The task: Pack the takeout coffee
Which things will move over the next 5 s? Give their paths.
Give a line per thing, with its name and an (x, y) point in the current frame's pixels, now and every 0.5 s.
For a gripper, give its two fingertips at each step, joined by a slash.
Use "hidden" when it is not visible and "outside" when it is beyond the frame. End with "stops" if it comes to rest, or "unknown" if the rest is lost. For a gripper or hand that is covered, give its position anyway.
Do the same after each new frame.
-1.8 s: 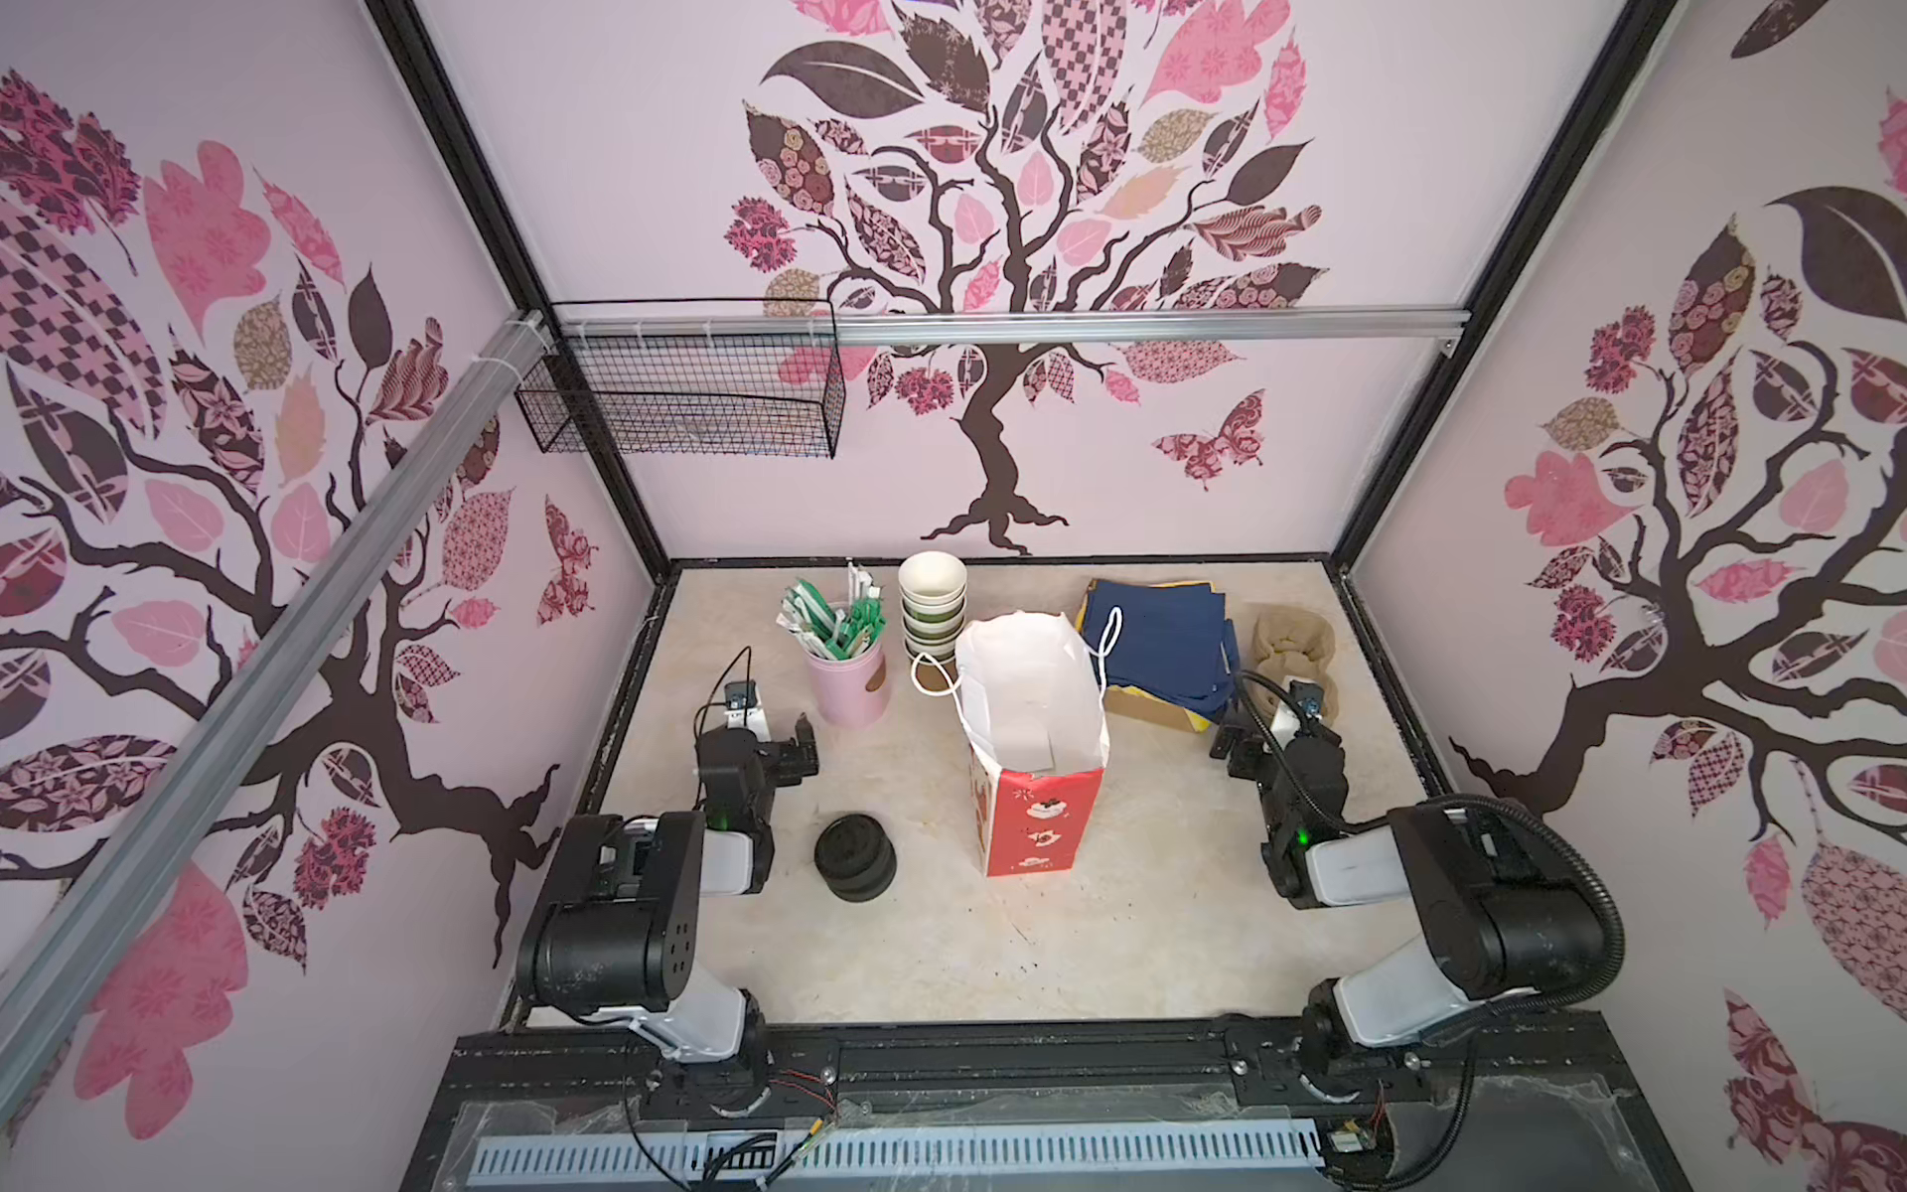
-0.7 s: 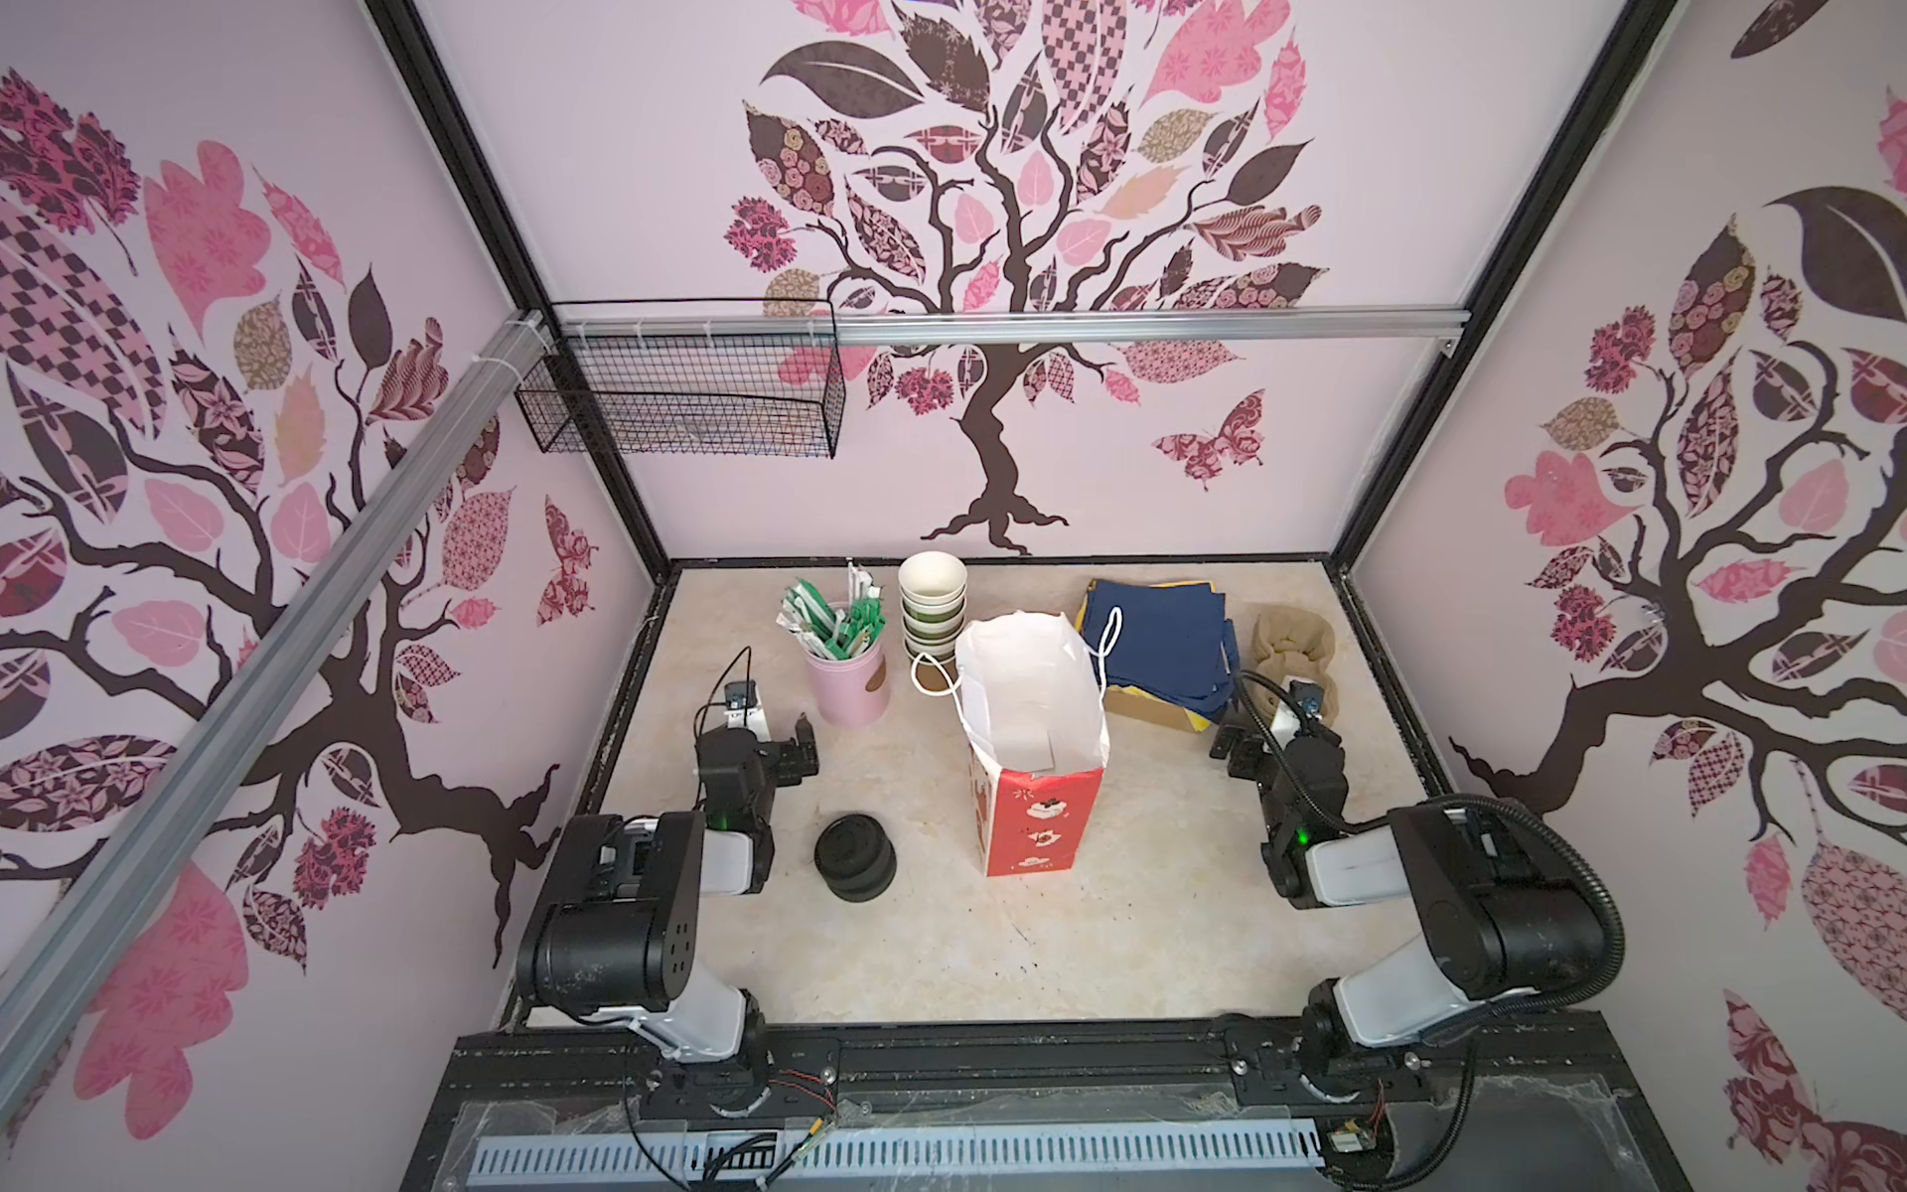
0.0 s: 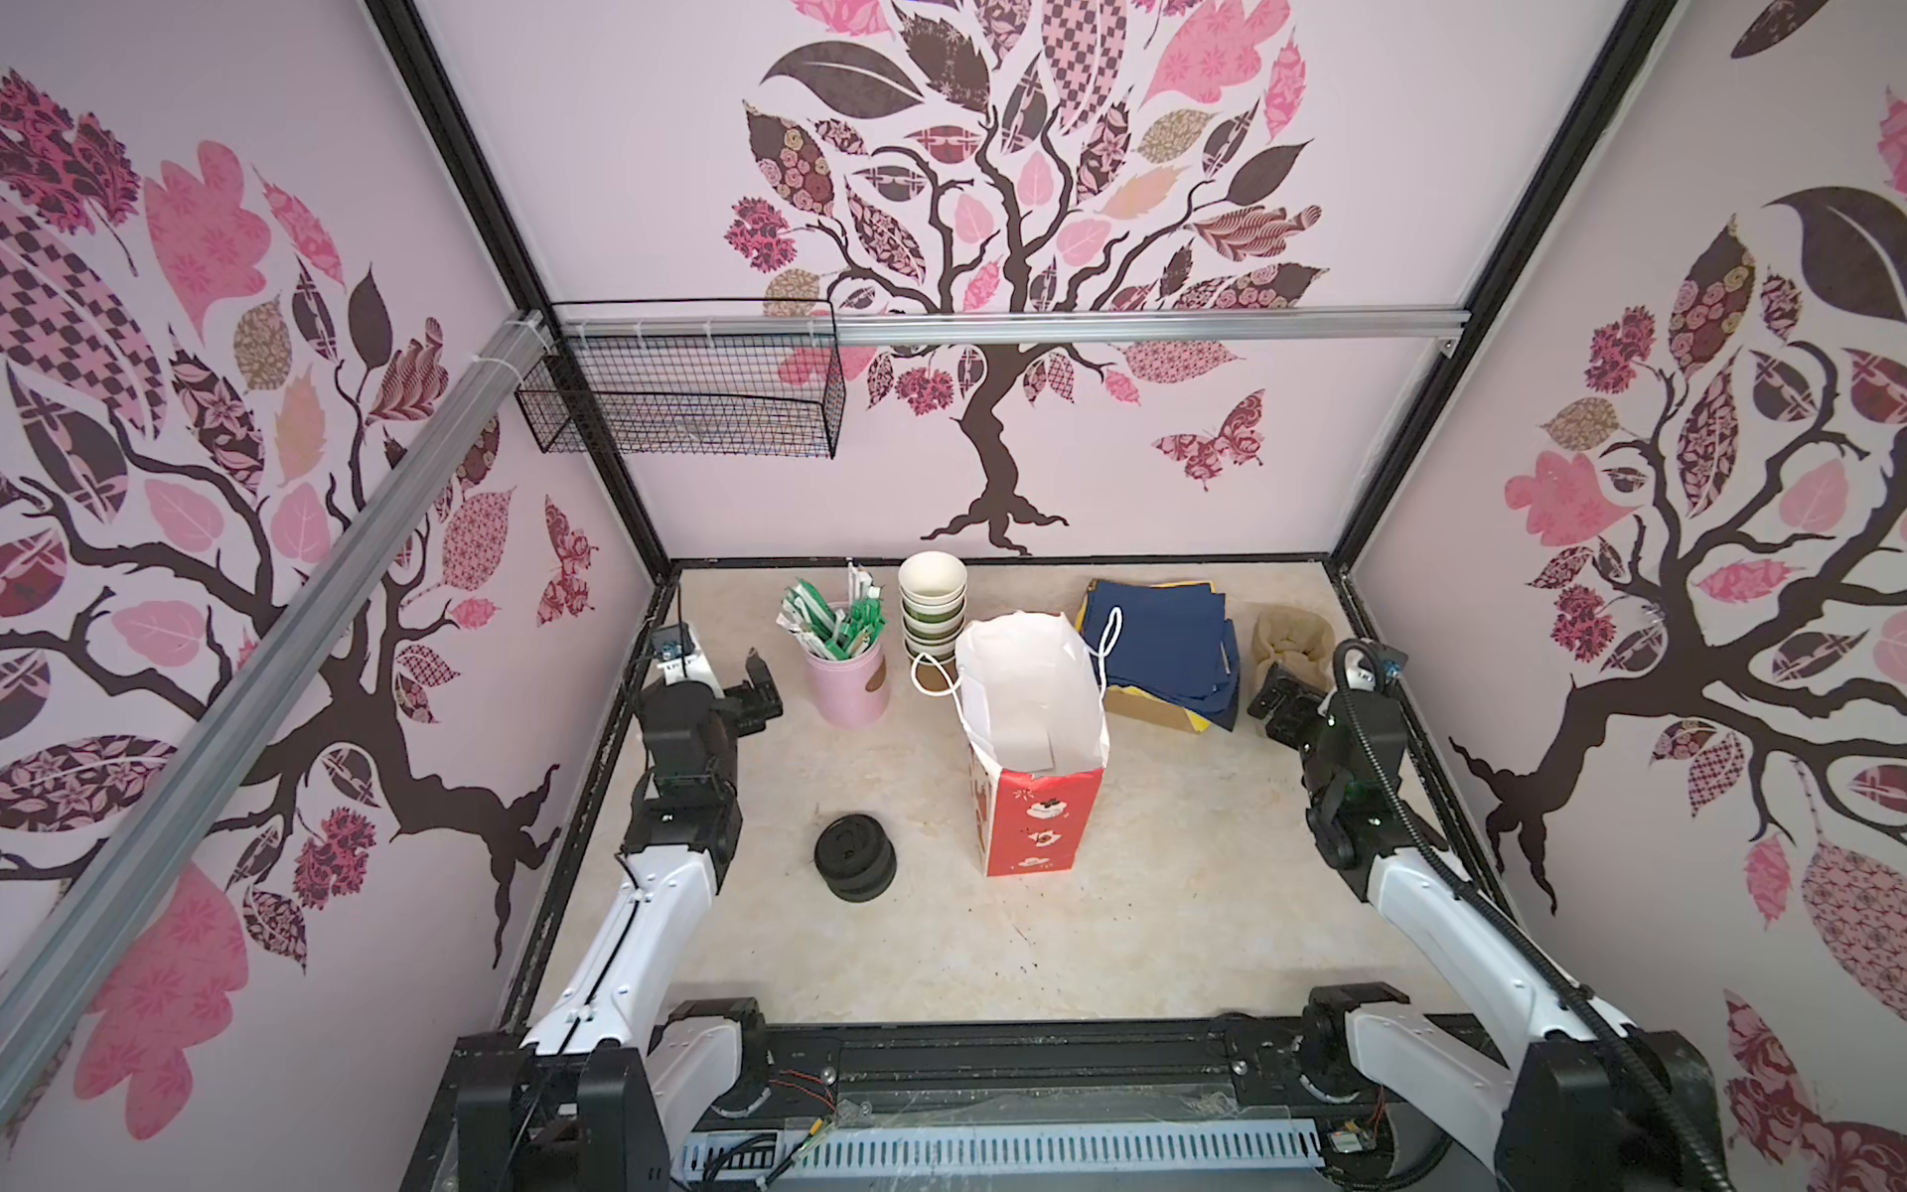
green paper cup: (933, 590) (933, 590) (933, 590) (933, 590) (933, 590) (933, 589) (934, 583) (936, 576) (937, 563) (936, 551) (911, 554)
left gripper: (682, 656)/(754, 653) (742, 566)/(793, 563) (891, 542)/(906, 560) (896, 554)/(912, 567) (902, 566)/(919, 573) (906, 574)/(924, 577) (906, 568)/(924, 571) (906, 561)/(924, 564) (908, 548)/(926, 551) (908, 536)/(926, 539) (879, 540)/(897, 543)

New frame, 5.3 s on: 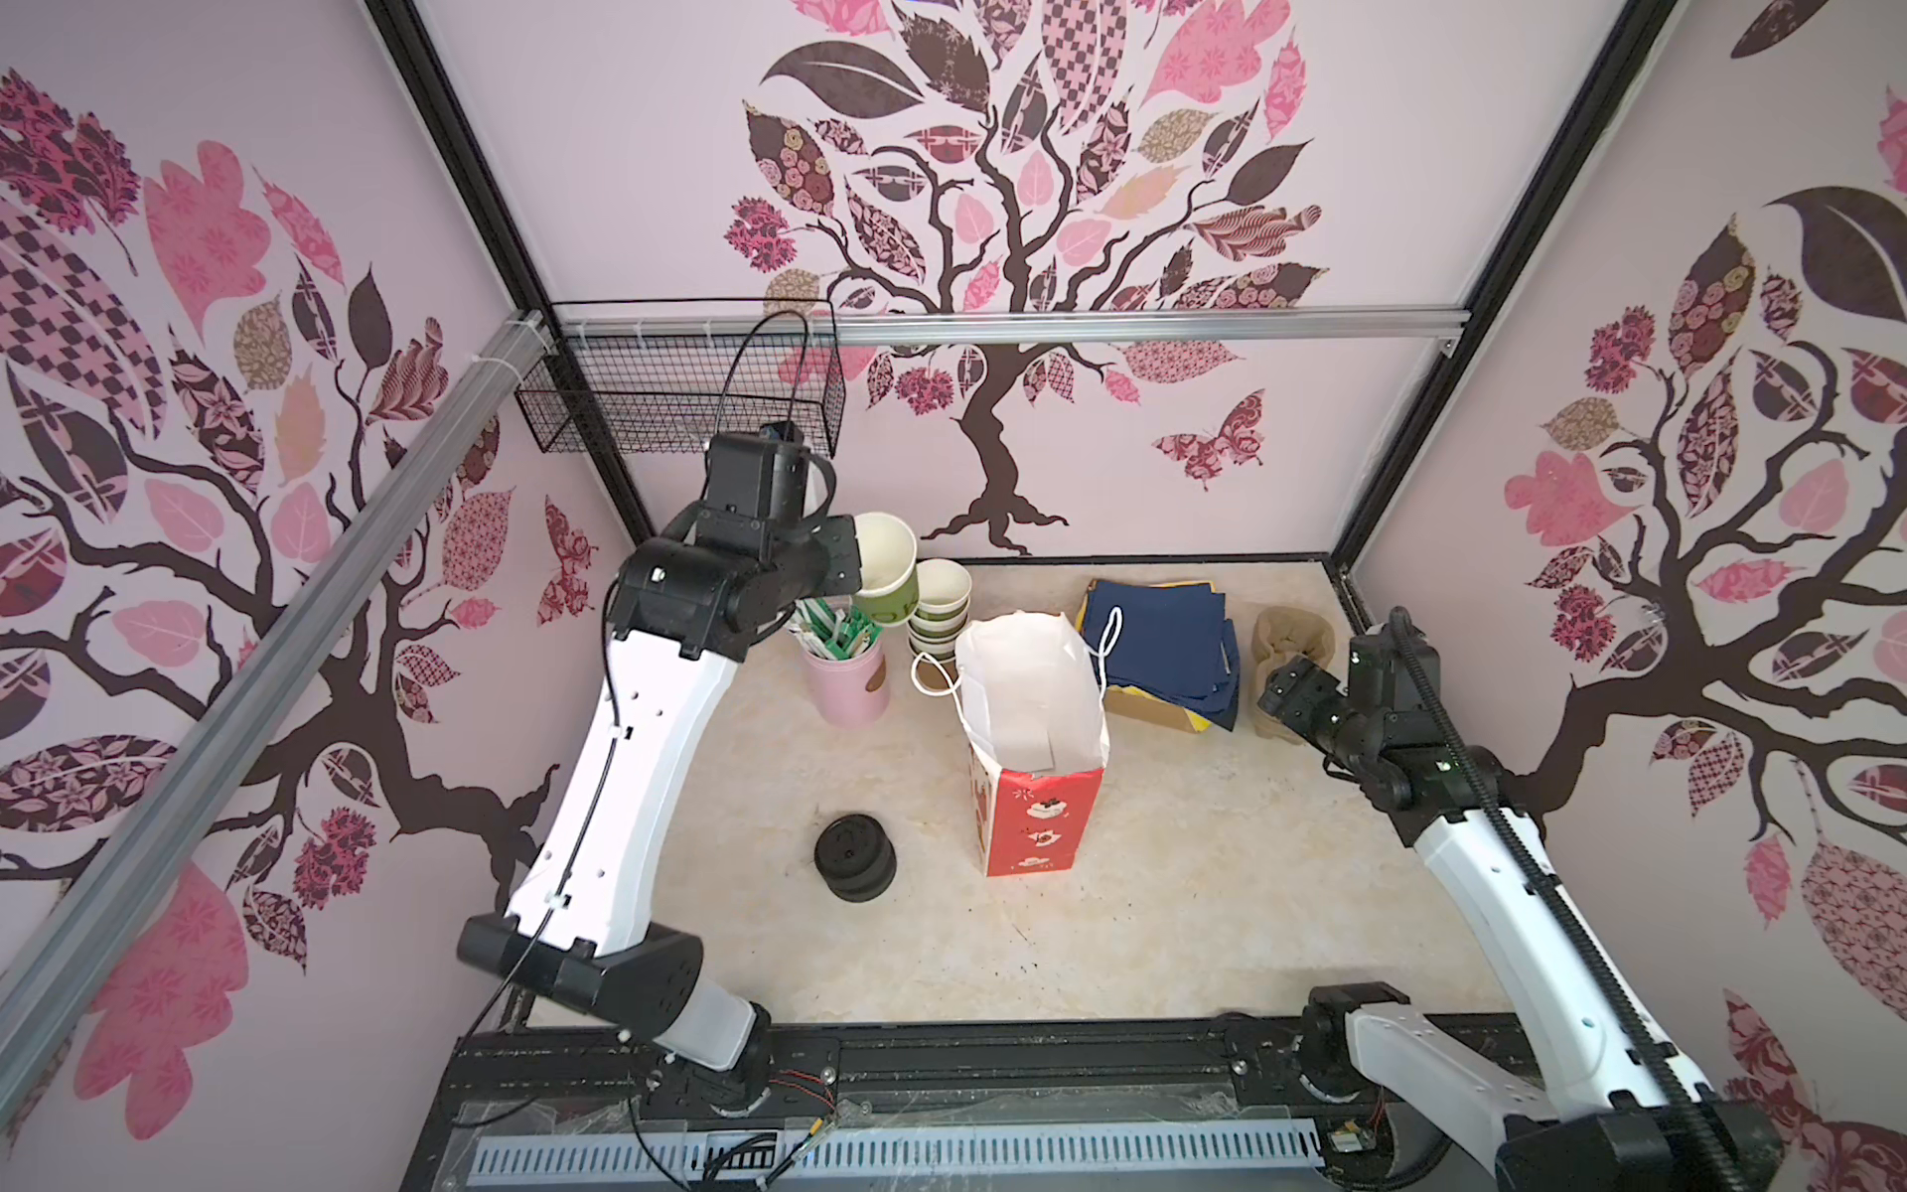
green paper cup: (879, 566) (876, 808) (927, 891) (950, 883) (973, 875) (983, 872) (977, 877) stops
left gripper: (843, 554)/(861, 557) (840, 790)/(858, 790) (891, 876)/(909, 876) (915, 868)/(933, 868) (939, 860)/(957, 860) (945, 852)/(961, 858) (924, 846)/(935, 865) (903, 839)/(909, 872) (875, 819)/(884, 864) (859, 807)/(870, 854) (860, 813)/(866, 855)

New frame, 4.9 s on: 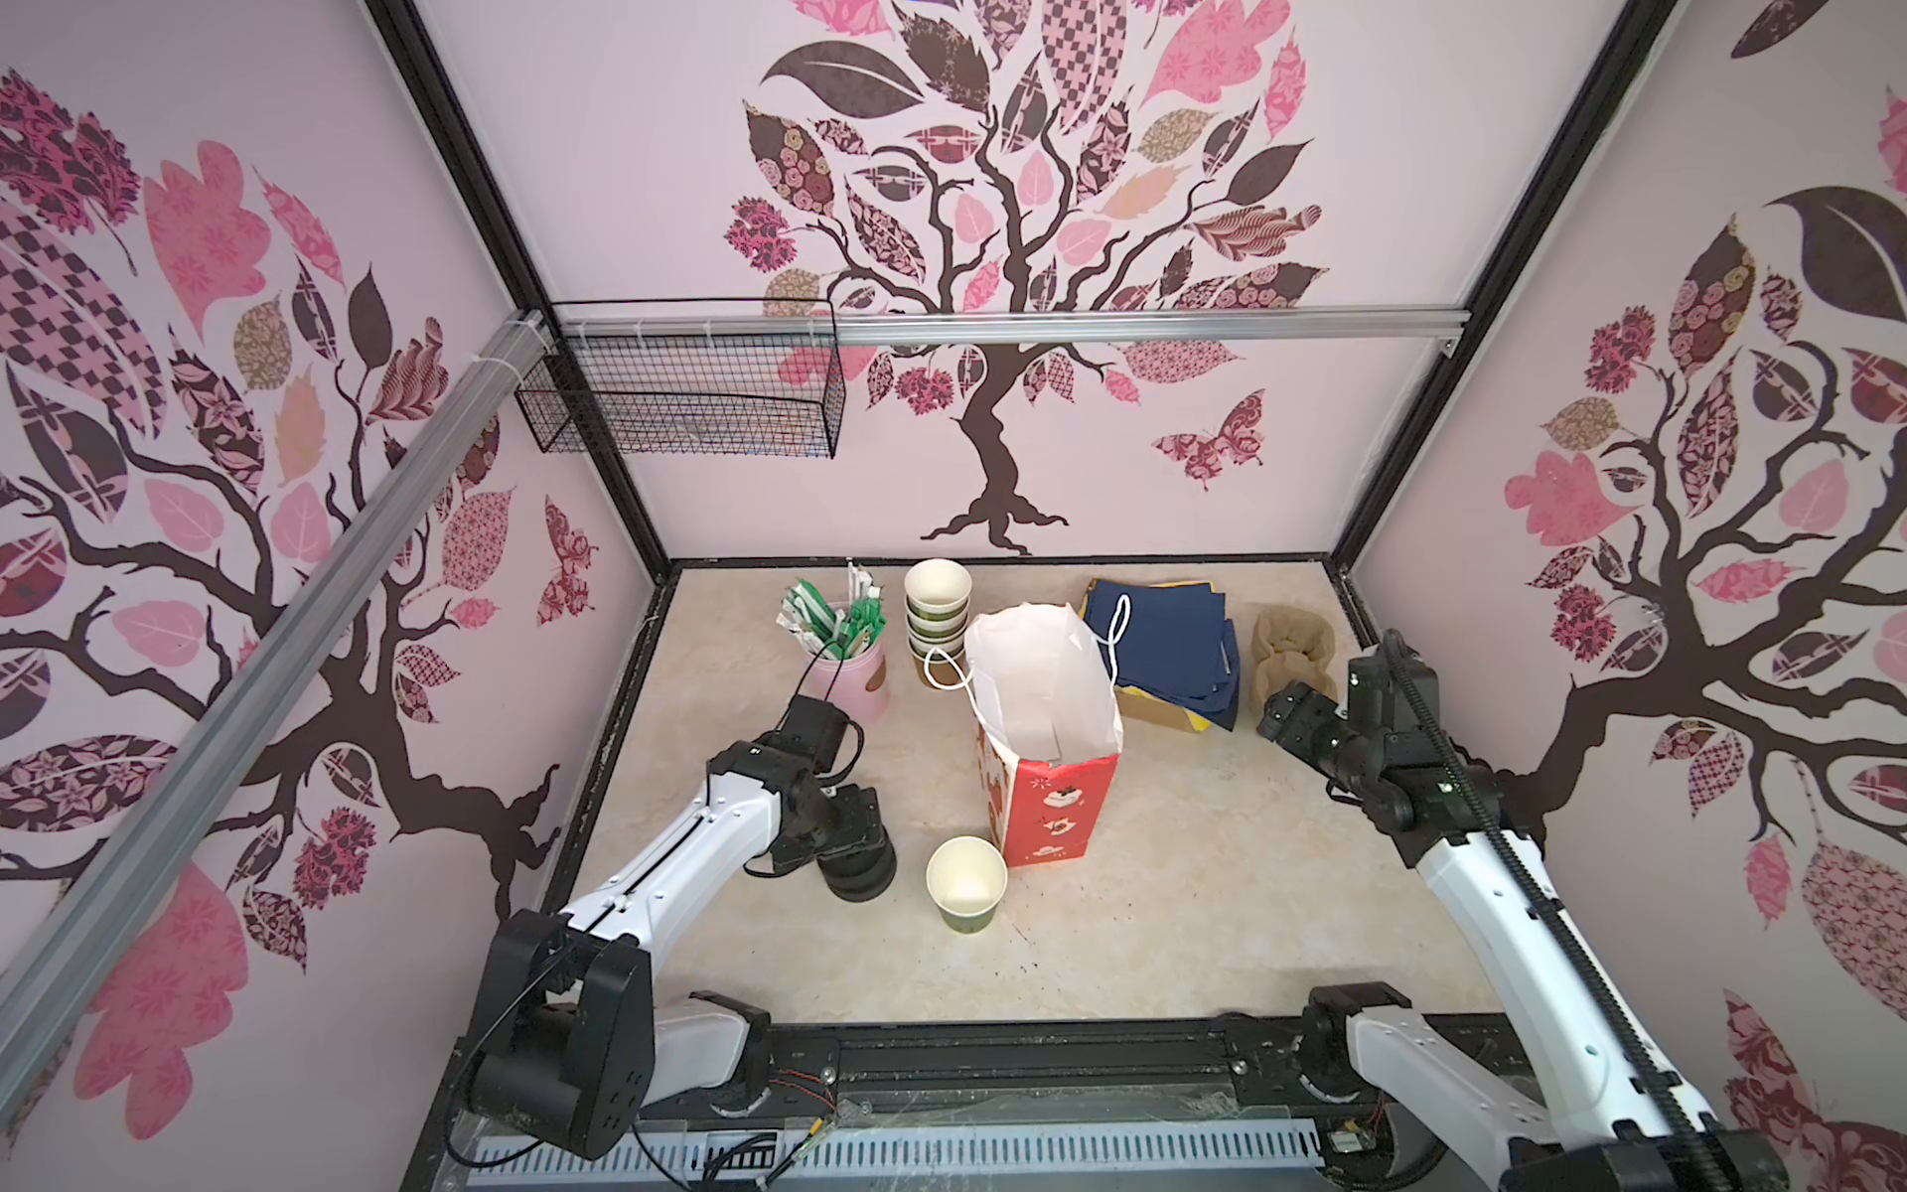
black cup lid: (855, 852) (855, 852) (855, 852) (851, 846) (863, 845) (887, 848) (911, 851) (937, 868) (953, 888) (965, 879) (965, 870)
left gripper: (861, 811)/(867, 855) (855, 822)/(861, 855) (852, 831)/(858, 855) (850, 825)/(856, 847) (862, 827)/(869, 847) (883, 835)/(893, 853) (903, 843)/(917, 859) (926, 862)/(943, 877) (942, 882)/(957, 897) (953, 873)/(968, 891) (957, 867)/(971, 885)

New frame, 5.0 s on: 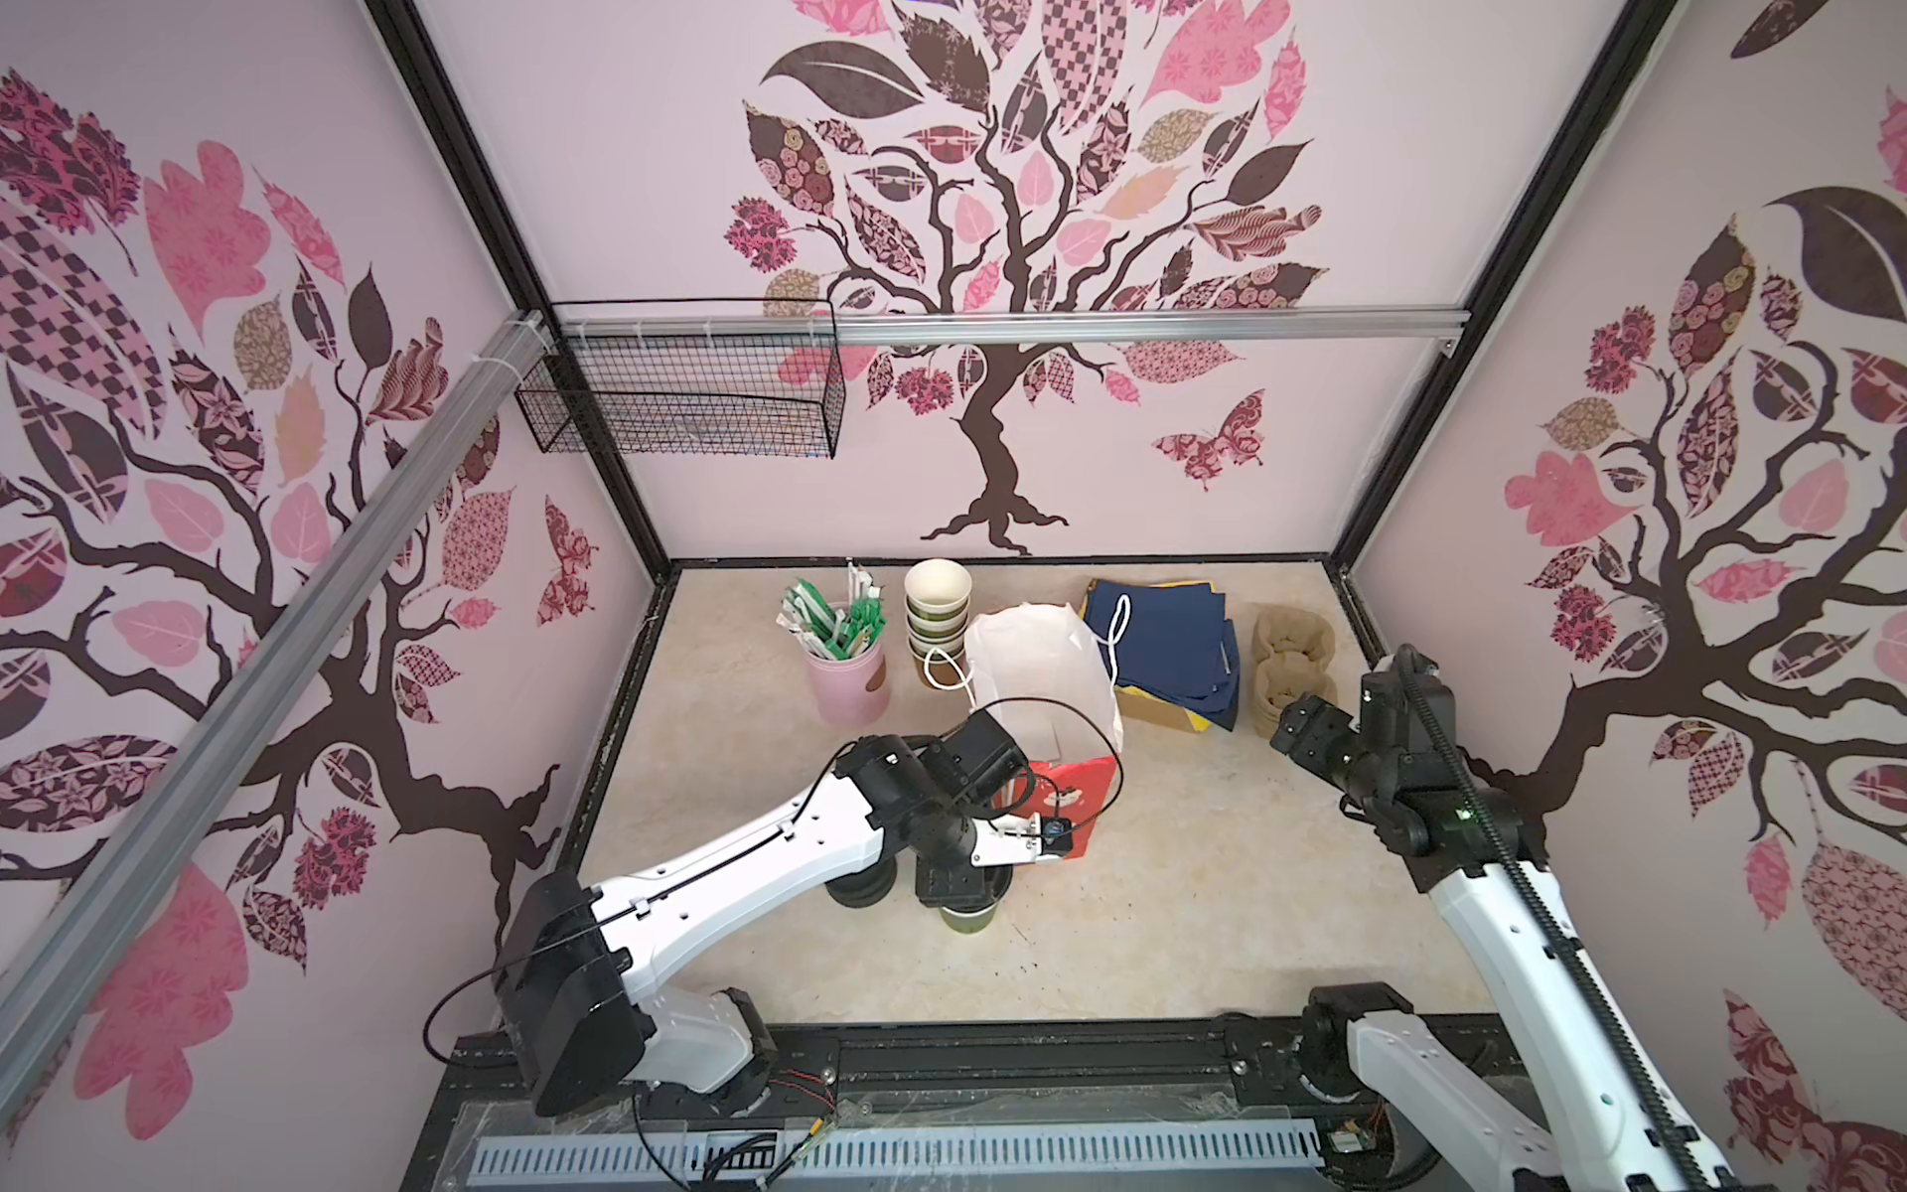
left gripper: (957, 867)/(971, 885) (957, 867)/(971, 885) (957, 867)/(971, 885) (957, 867)/(971, 884) (957, 865)/(971, 883) (957, 864)/(971, 882) (957, 864)/(971, 882) (955, 863)/(971, 886) (953, 860)/(971, 893) (953, 856)/(971, 899) (946, 819)/(974, 865)
right gripper: (1275, 712)/(1311, 697) (1275, 712)/(1311, 697) (1275, 712)/(1311, 697) (1276, 713)/(1312, 698) (1277, 714)/(1313, 699) (1278, 716)/(1314, 701) (1278, 717)/(1314, 702) (1278, 719)/(1314, 704) (1278, 722)/(1314, 706) (1278, 727)/(1314, 707) (1264, 746)/(1294, 746)

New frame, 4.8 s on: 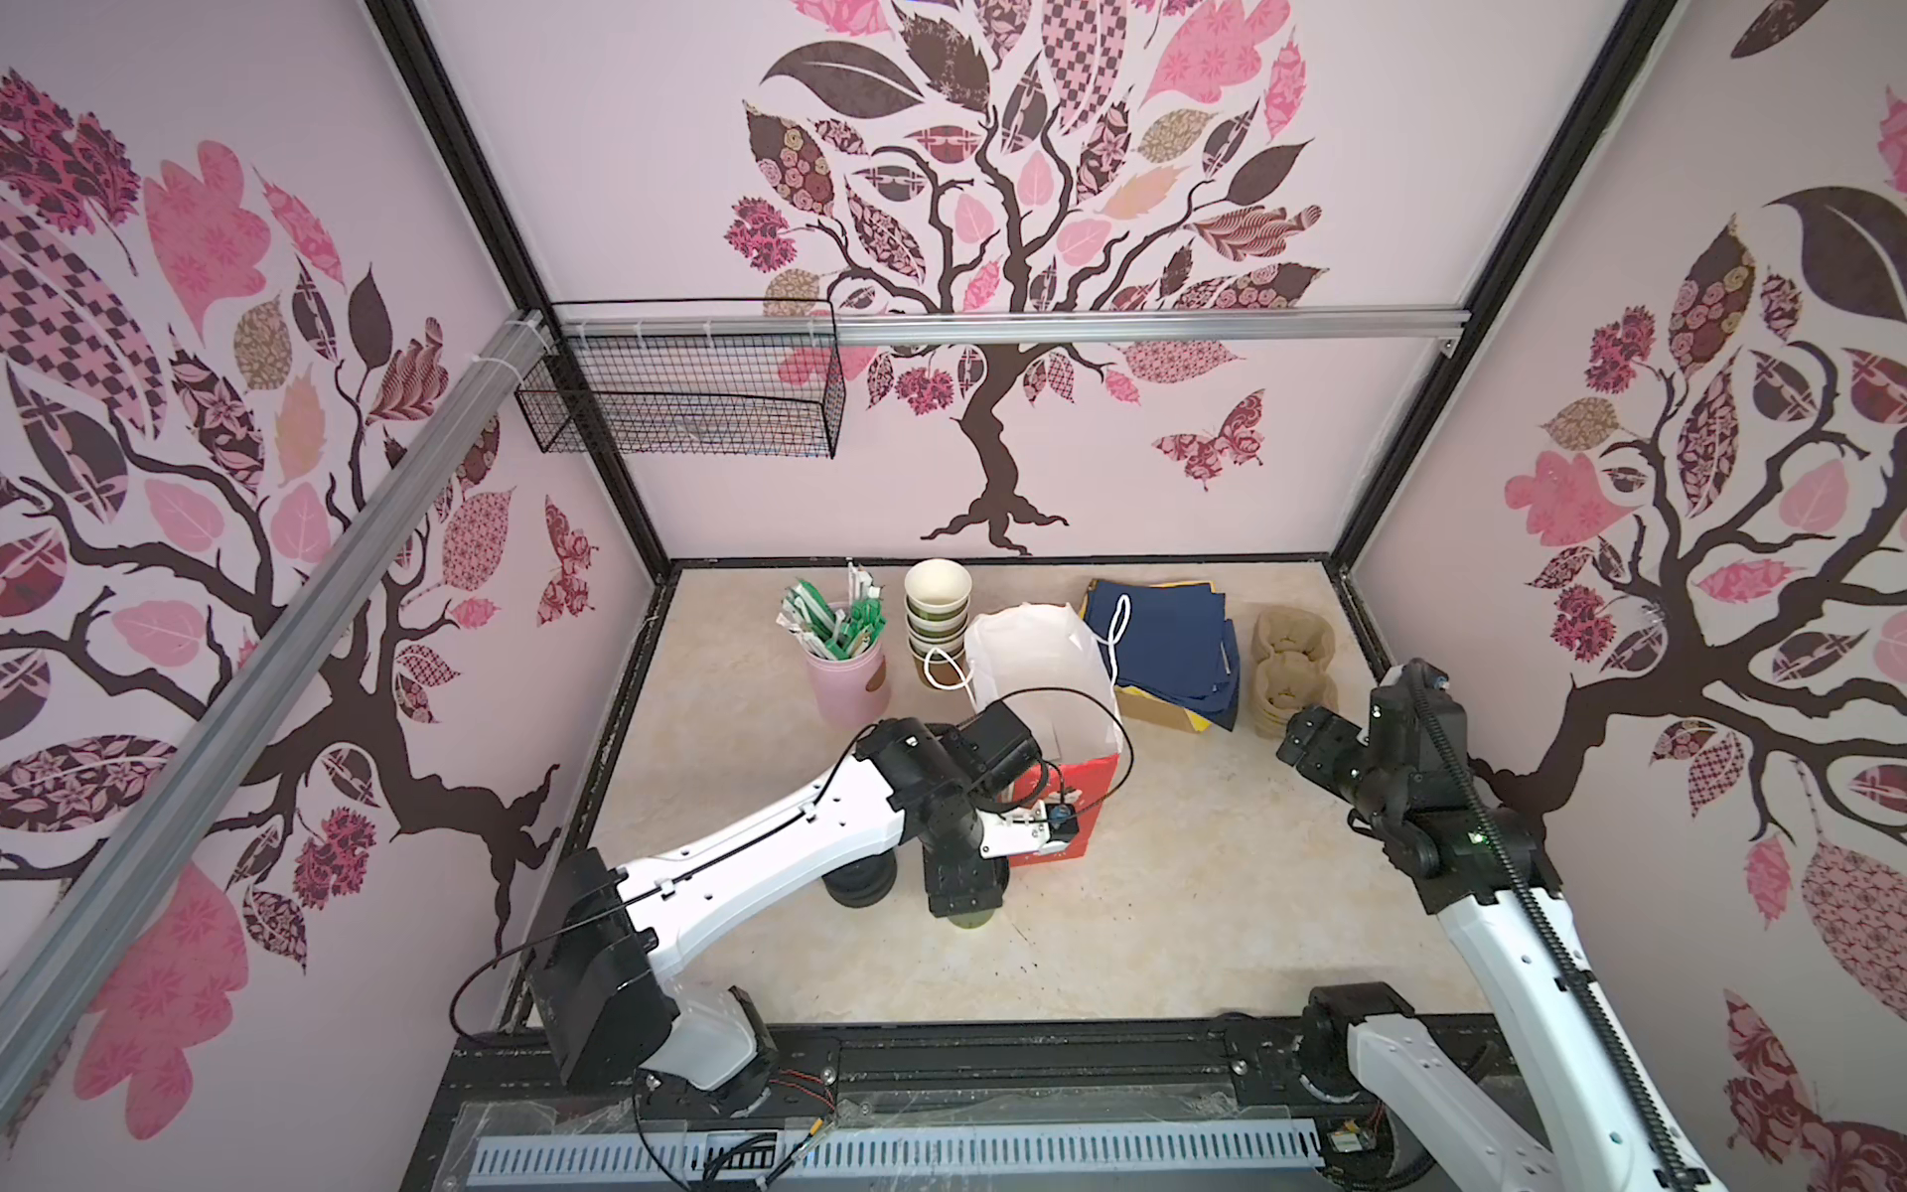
left gripper: (953, 852)/(971, 903) (936, 769)/(977, 808) (873, 766)/(897, 796) (861, 754)/(897, 784) (888, 778)/(927, 814) (898, 786)/(935, 822) (907, 795)/(944, 831) (915, 802)/(950, 838) stops
right gripper: (1278, 730)/(1314, 709) (1243, 769)/(1263, 802) (1183, 834)/(1222, 867) (1085, 879)/(1135, 903) (1067, 894)/(1102, 921) (1044, 892)/(1076, 921) (1022, 890)/(1049, 921) (1003, 887)/(1027, 919) (998, 880)/(1020, 913) (991, 872)/(1010, 904) (986, 867)/(1004, 900)

